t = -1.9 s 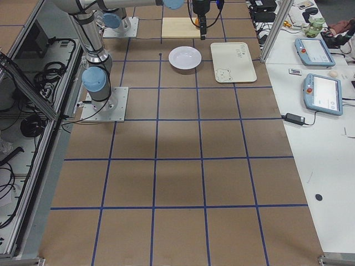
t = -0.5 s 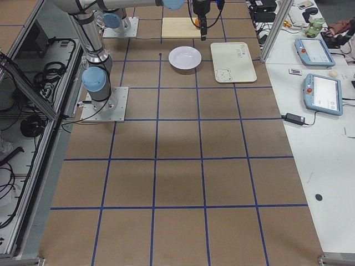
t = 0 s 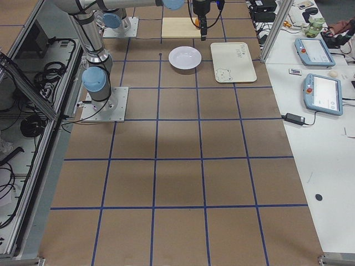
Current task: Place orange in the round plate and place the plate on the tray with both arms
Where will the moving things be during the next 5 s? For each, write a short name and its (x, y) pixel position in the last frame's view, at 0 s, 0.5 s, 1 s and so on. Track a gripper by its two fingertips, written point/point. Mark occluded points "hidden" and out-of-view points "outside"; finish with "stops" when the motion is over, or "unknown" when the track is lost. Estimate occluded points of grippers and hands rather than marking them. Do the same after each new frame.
orange: (200, 22) (200, 22) (200, 22) (200, 22) hidden hidden hidden hidden hidden (193, 39) (187, 49)
robot's left gripper: outside outside outside outside (200, 1)/(198, 8) (203, 14)/(202, 22) (202, 17)/(199, 24) (201, 20)/(199, 26) (201, 20)/(200, 26) (195, 33)/(196, 39) (185, 48)/(188, 55)

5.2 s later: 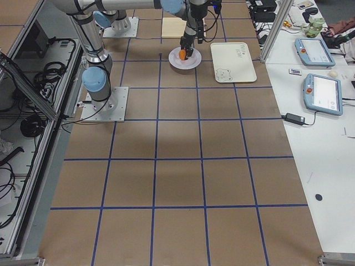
round white plate: (185, 58) (185, 58) (185, 58) (185, 58) (185, 58) (185, 58) (185, 58) (185, 58) (185, 58) (188, 56) (192, 54)
robot's left gripper: (182, 52)/(186, 59) (188, 47)/(193, 55) (195, 22)/(198, 29) outside/(191, 5) outside/(188, 2) outside outside stops
robot's right gripper: (199, 32)/(200, 43) (199, 33)/(200, 43) (201, 34)/(202, 47) (201, 48)/(201, 61) (191, 58)/(189, 70) (187, 60)/(185, 72) (186, 60)/(184, 72) (185, 61)/(184, 72) (185, 64)/(183, 70) (184, 65)/(184, 68) (189, 63)/(189, 64)

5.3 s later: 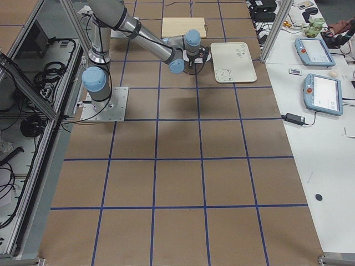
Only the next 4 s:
round white plate: (194, 53) (212, 53) (228, 53) (230, 56) (233, 58) stops
robot's right gripper: (193, 62)/(192, 63) (208, 56)/(208, 56) (228, 59)/(228, 60) (231, 65)/(231, 65) (234, 65)/(233, 71) (236, 63)/(234, 75) (220, 49)/(219, 61) (202, 33)/(204, 44) (198, 33)/(201, 44)

